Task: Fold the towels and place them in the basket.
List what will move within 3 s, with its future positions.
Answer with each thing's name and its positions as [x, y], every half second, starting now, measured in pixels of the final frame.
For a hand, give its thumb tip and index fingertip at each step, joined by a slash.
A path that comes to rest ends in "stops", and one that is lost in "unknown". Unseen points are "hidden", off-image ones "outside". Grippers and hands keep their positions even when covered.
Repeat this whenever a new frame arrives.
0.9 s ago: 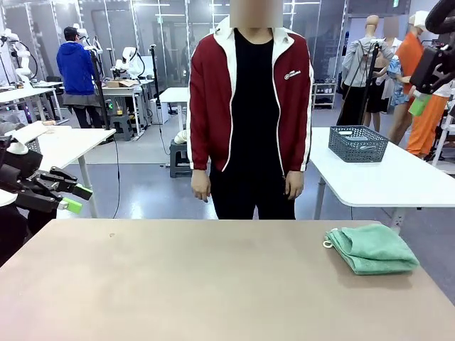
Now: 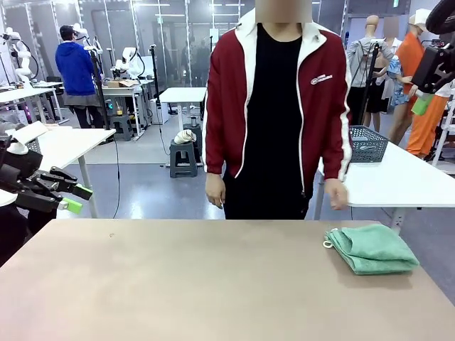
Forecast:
green folded towel: [373, 249] [366, 242] [351, 203] [348, 146] [360, 123] [358, 142] [358, 142]
hand on the left: [223, 202]/[221, 209] [216, 202]/[214, 208] [209, 212]/[206, 219] [234, 220]/[227, 226] [274, 204]/[265, 209] [300, 187]/[291, 192] [302, 190]/[293, 195]
hand on the right: [332, 205]/[337, 210] [377, 219]/[388, 226] [348, 188]/[359, 187] [341, 135]/[345, 133] [353, 114]/[351, 117] [347, 132]/[350, 132] [337, 119]/[342, 117]

